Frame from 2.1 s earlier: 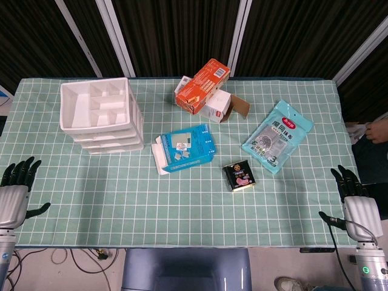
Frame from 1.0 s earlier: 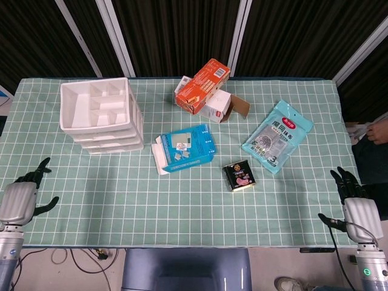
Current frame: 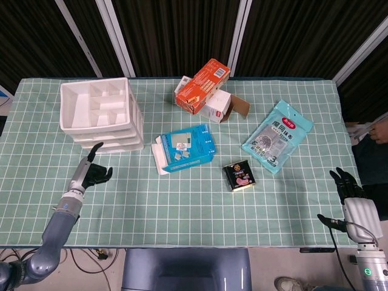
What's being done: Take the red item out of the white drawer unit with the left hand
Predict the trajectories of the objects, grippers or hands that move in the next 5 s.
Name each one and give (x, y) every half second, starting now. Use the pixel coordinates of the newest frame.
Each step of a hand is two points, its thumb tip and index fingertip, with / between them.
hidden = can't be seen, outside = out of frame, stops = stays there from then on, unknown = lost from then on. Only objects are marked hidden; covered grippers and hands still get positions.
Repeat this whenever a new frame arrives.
left robot hand: (112, 168)/(102, 143) (116, 162)/(106, 138) (119, 159)/(109, 136) (121, 157)/(112, 136) (122, 156)/(114, 137) (122, 157)/(117, 139) (121, 162)/(118, 144) (121, 166)/(119, 147) (117, 169)/(117, 148) (107, 162)/(108, 140) (101, 158)/(101, 137)

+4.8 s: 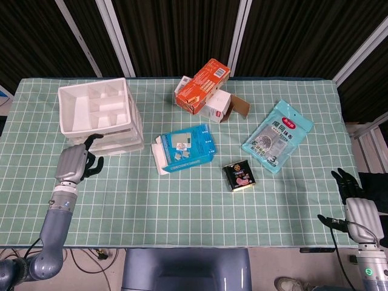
small red cap: hidden hidden hidden (117, 134) (117, 140) (119, 146) stops
clear plastic drawer: (104, 130) (104, 131) (105, 134) (105, 140) (106, 146) (106, 152) stops
left robot hand: (102, 158)/(102, 136) (100, 158)/(100, 138) (99, 161)/(100, 143) (101, 167)/(103, 153) (101, 174)/(104, 160) (103, 179)/(106, 166) (103, 179)/(106, 164) (102, 170)/(104, 149) (100, 156)/(104, 138) (104, 153)/(109, 138) (110, 152)/(115, 140)

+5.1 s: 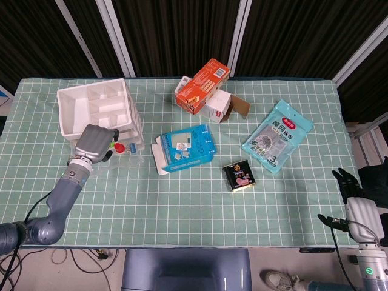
small red cap: (119, 147) (119, 147) (119, 147) (118, 148) (118, 147) (124, 160) (129, 188) (122, 207) (117, 213) stops
left robot hand: (111, 152)/(116, 140) (115, 152)/(118, 141) (116, 152)/(119, 143) (115, 151)/(118, 143) (115, 151)/(118, 142) (120, 164)/(124, 155) (124, 191)/(131, 182) (118, 209)/(128, 200) (114, 215)/(124, 206) (112, 215)/(125, 201) (107, 212)/(125, 182)

